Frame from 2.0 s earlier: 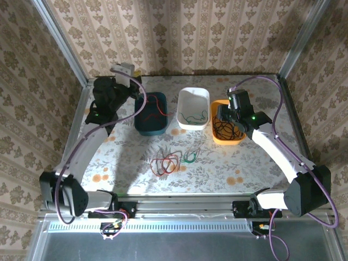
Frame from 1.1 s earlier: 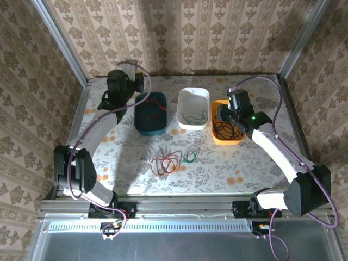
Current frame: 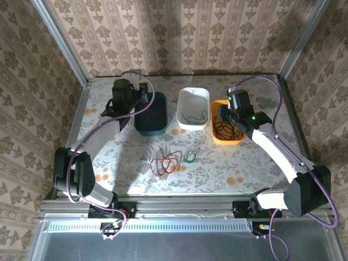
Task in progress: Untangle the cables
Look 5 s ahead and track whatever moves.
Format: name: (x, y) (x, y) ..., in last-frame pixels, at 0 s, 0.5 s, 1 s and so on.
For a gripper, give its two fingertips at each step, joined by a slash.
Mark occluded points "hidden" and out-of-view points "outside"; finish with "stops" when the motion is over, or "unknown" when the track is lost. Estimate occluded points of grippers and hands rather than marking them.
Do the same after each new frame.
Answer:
red cable: (165, 164) (165, 164) (165, 164) (165, 164) (167, 154) (166, 142) (156, 121) hidden (152, 113) stops
robot's left gripper: (145, 83)/(145, 83) (153, 103)/(157, 102) (153, 97)/(167, 101) (146, 152)/(161, 156) (149, 164)/(152, 165) (158, 129)/(158, 129) (141, 99)/(142, 99) (162, 108)/(175, 113) (181, 144)/(190, 155) (183, 142)/(191, 155) (175, 152)/(178, 157)
robot's right gripper: (221, 110)/(231, 110) (221, 110)/(231, 110) (221, 111)/(231, 111) (221, 114)/(231, 114) (222, 115)/(231, 115) (222, 115)/(231, 115) (221, 114)/(231, 114) (203, 127)/(212, 125) (206, 139)/(215, 138) (215, 133)/(224, 133) (217, 130)/(226, 130)

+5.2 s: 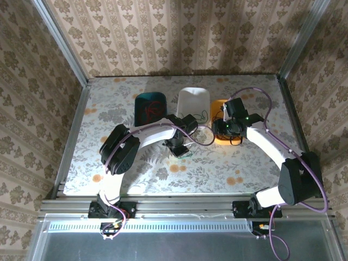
green cable: (184, 153) (184, 117) (187, 117) (188, 116) (188, 116) (188, 116) (189, 117) (194, 114) (198, 110) (195, 108) (193, 105)
robot's left gripper: (177, 153)/(177, 153) (182, 116)/(182, 116) (181, 119)/(181, 119) (182, 118)/(183, 118) (183, 118)/(184, 118) (184, 119)/(184, 119) (185, 120)/(186, 120) (185, 120)/(185, 120) (193, 113)/(194, 113) (191, 110)/(192, 110) (184, 103)/(184, 103)
robot's right gripper: (214, 129)/(223, 129) (194, 131)/(201, 130) (192, 117)/(198, 117) (191, 114)/(197, 115) (190, 115)/(195, 116) (190, 112)/(195, 114) (186, 112)/(190, 113) (198, 108)/(198, 109) (207, 103)/(207, 103) (213, 101)/(213, 101) (241, 103)/(247, 106)

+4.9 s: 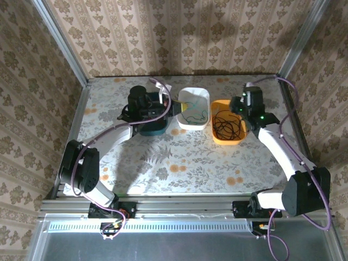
green cable: (192, 107) (195, 98) (190, 105) stops
robot's left gripper: (187, 106)/(187, 106) (187, 101)/(187, 101) (182, 99)/(187, 99) (158, 96)/(178, 99) (90, 117)/(110, 113) (92, 134)/(111, 131) (97, 125)/(115, 122) (100, 125)/(119, 123) stops
robot's right gripper: (233, 101)/(239, 102) (237, 106)/(243, 109) (234, 107)/(240, 110) (240, 108)/(248, 111) (238, 124)/(259, 126) (237, 121)/(256, 123) (236, 122)/(255, 123) stops

